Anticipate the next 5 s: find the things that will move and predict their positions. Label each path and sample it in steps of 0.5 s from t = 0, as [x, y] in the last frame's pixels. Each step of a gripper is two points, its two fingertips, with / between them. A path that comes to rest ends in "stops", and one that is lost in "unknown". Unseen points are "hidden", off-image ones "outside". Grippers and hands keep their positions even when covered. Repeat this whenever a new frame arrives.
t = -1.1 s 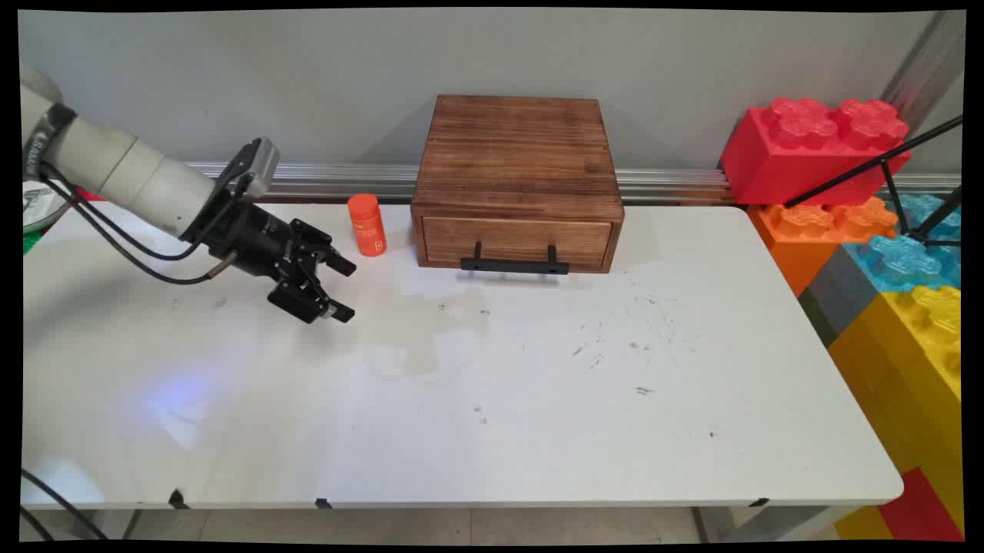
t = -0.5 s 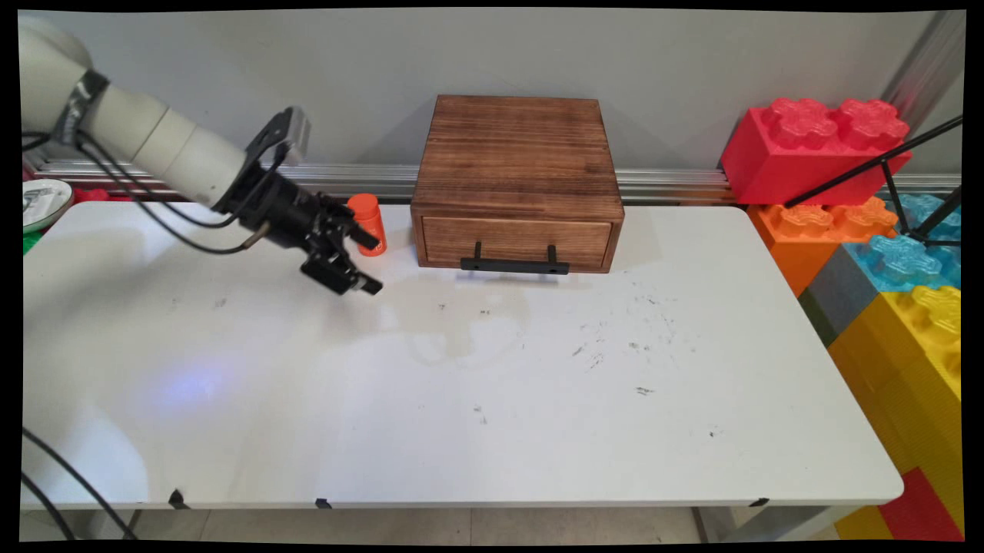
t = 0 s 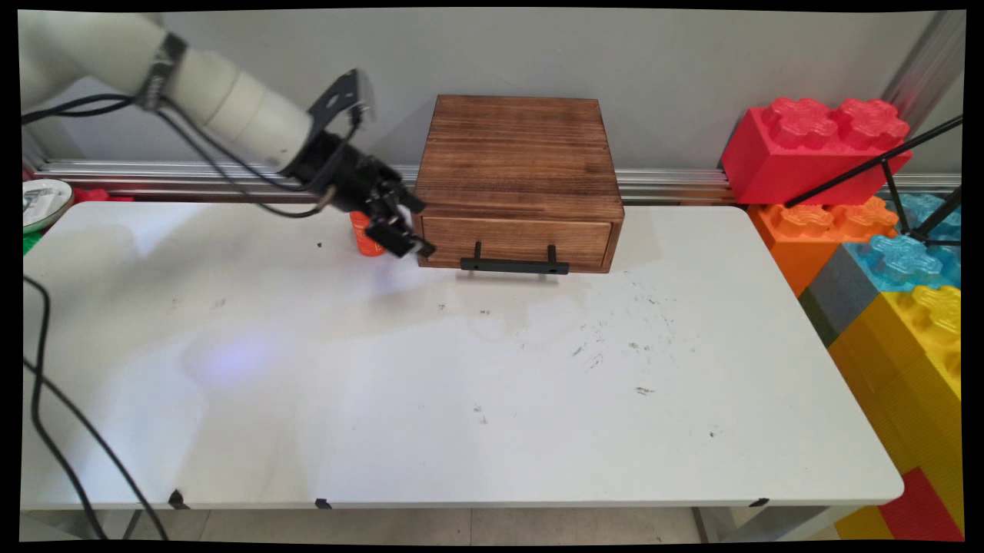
black robot gripper: [423, 207]/[432, 250] [482, 203]/[491, 249] [506, 220]/[513, 267] [514, 236]/[518, 284] [516, 247]/[519, 295] [517, 254]/[521, 301] [518, 260]/[523, 308] [517, 269]/[521, 318] [512, 277]/[515, 327] [512, 279]/[515, 330] [513, 285]/[516, 336]

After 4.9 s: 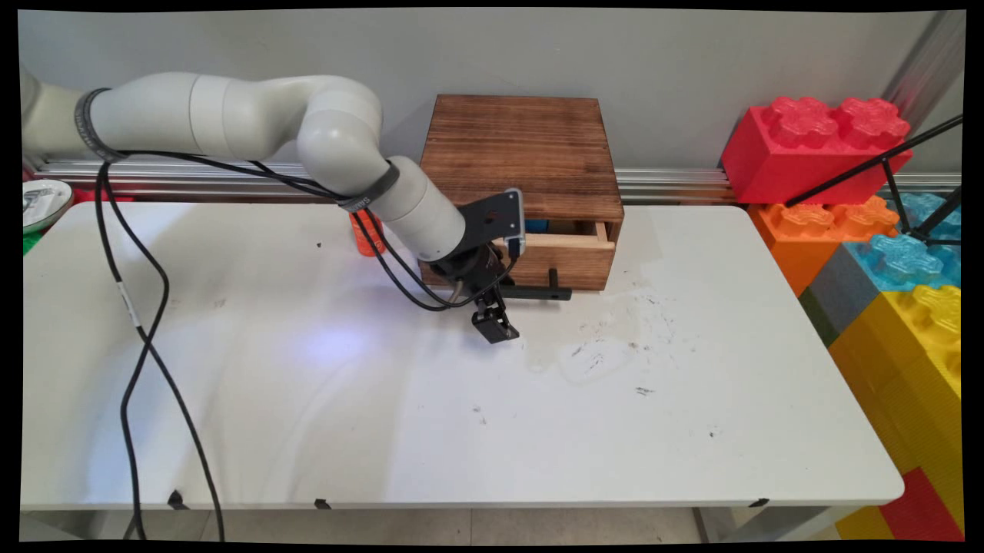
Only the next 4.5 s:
wooden drawer with black handle: [518, 221] [518, 225] [518, 228] [519, 238] [519, 248] [520, 258] [521, 269] [522, 280] [523, 291] [524, 300]
small blue box: [514, 218] [514, 222] [514, 225] [514, 234] [514, 244] [514, 254] [514, 265] [514, 276] [513, 286] [512, 296]
orange snack packet: hidden hidden [510, 237] [510, 245] [510, 256] [510, 266] [510, 278] [510, 290] [511, 302] [512, 313]
black robot gripper: [514, 284]/[517, 335] [511, 289]/[515, 341] [509, 294]/[514, 348] [508, 307]/[512, 363] [507, 321]/[510, 379] [507, 336]/[510, 395] [510, 350]/[513, 412] [511, 367]/[514, 431] [512, 381]/[514, 449] [513, 394]/[514, 464]

